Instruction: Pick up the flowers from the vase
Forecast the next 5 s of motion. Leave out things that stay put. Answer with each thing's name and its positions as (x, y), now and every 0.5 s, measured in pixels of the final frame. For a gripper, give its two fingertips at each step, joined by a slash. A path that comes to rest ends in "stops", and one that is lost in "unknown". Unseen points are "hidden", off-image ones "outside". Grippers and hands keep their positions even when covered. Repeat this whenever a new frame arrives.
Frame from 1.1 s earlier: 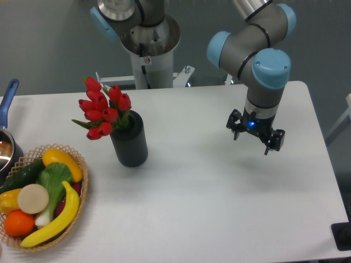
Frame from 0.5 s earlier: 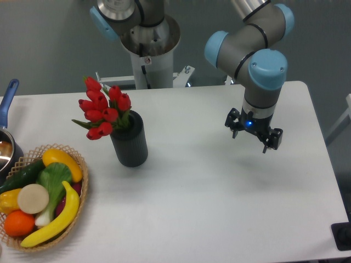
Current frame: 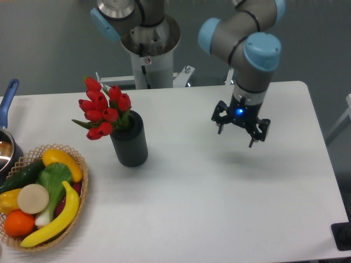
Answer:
red tulip bouquet: (106, 112) (106, 112) (106, 112) (106, 112) (106, 112) (106, 112) (106, 112) (107, 113) (108, 118) (111, 116) (114, 112)
gripper: (248, 144)/(220, 131) (228, 142)/(200, 129) (197, 124)/(170, 109) (181, 114)/(155, 100) (159, 117)/(137, 100) (139, 123)/(117, 102) (133, 131)/(113, 108) (124, 130)/(112, 117) (119, 123)/(118, 123) (120, 122)/(120, 122) (120, 117)/(120, 116)

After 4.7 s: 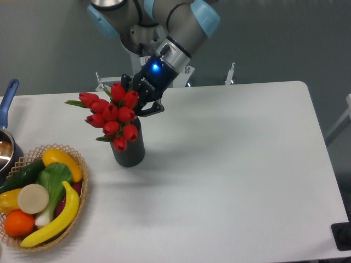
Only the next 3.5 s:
red tulip bouquet: (113, 115) (114, 109) (115, 103) (119, 96) (129, 88) (145, 83) (182, 97) (221, 137)
gripper: (121, 121)/(120, 120) (121, 114)/(120, 114) (121, 110)/(120, 109) (122, 105)/(121, 104) (129, 99)/(128, 98) (142, 95)/(141, 95) (175, 105)/(174, 105) (229, 141)/(228, 140)

